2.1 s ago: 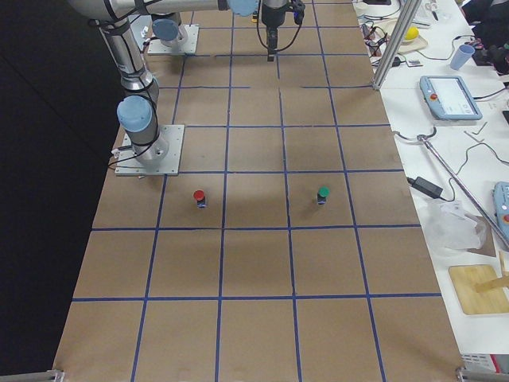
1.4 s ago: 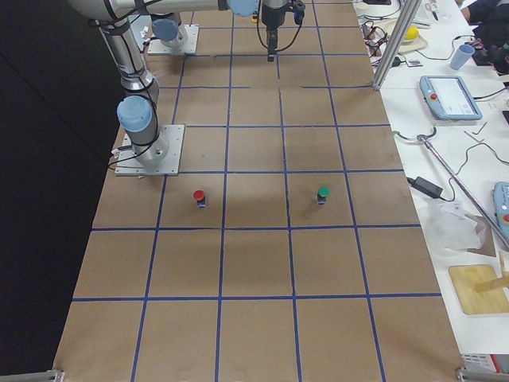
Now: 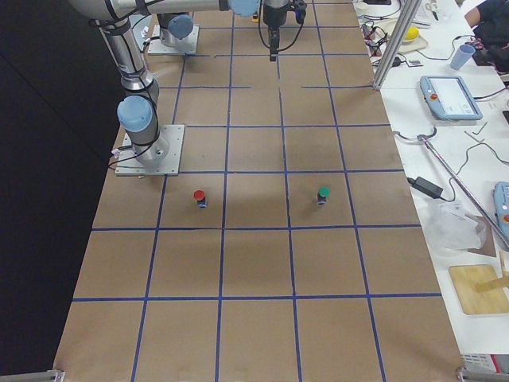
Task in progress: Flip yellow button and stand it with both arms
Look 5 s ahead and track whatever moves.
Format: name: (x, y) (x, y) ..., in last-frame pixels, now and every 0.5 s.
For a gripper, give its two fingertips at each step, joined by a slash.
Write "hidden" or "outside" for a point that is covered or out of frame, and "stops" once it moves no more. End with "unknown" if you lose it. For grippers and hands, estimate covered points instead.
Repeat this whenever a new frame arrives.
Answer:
yellow push button: (255, 17) (255, 17) (255, 17) hidden hidden hidden hidden hidden hidden hidden (287, 3)
robot's left gripper: outside outside/(255, 7) (253, 7)/(253, 14) (258, 9)/(258, 13) (262, 7)/(263, 9) (271, 15)/(273, 15) (281, 12)/(284, 6) (284, 1)/outside (285, 3)/outside (284, 1)/outside outside
robot's right gripper: (272, 45)/(273, 60) (272, 45)/(273, 60) (272, 45)/(273, 60) (272, 45)/(273, 61) (272, 45)/(273, 60) (272, 45)/(273, 60) (272, 45)/(273, 60) (273, 45)/(274, 61) (281, 50)/(282, 68) (286, 53)/(281, 77) (291, 35)/(282, 62)

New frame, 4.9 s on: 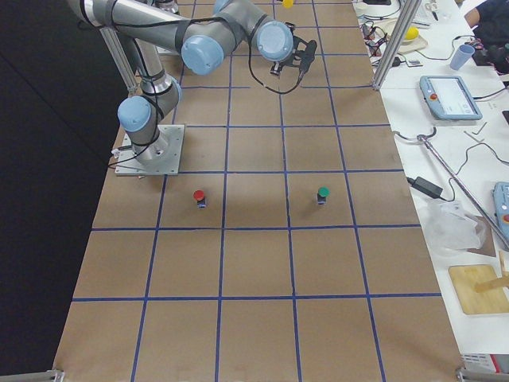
robot's right gripper: (290, 38)/(281, 65) (293, 18)/(284, 44) (288, 17)/(279, 41) (284, 9)/(276, 32) (287, 2)/(279, 26) outside/(276, 18) outside/(277, 17) outside/(279, 16) outside/(279, 14) outside/(281, 6) outside/(280, 4)

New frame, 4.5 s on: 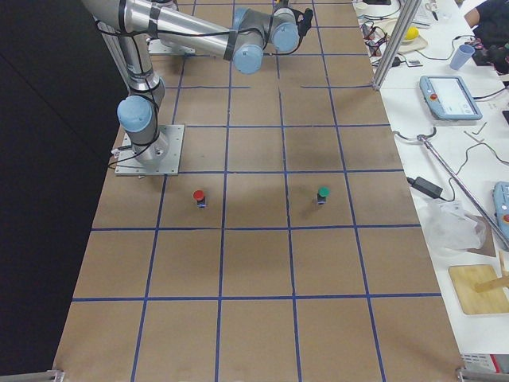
yellow push button: hidden hidden hidden (276, 45) (274, 78) (270, 120) (267, 163) (265, 192) (262, 197) (261, 195) (260, 194)
robot's left gripper: outside (277, 1)/outside (276, 2)/outside (281, 2)/outside (294, 1)/outside outside (299, 1)/outside outside outside stops
robot's right gripper: outside/(281, 6) outside/(280, 4) outside/(279, 10) (276, 25)/(275, 36) (275, 69)/(275, 77) (274, 111)/(273, 118) (269, 157)/(270, 165) (263, 191)/(265, 199) (261, 191)/(264, 198) (261, 189)/(264, 196) (261, 182)/(267, 198)

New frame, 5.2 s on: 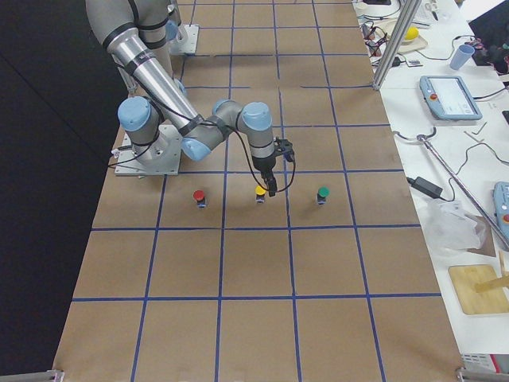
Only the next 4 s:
robot's right gripper: (265, 179)/(272, 196) (275, 164)/(284, 185) (267, 133)/(275, 155) (272, 107)/(276, 127) (281, 63)/(281, 79) (285, 48)/(284, 63) stops

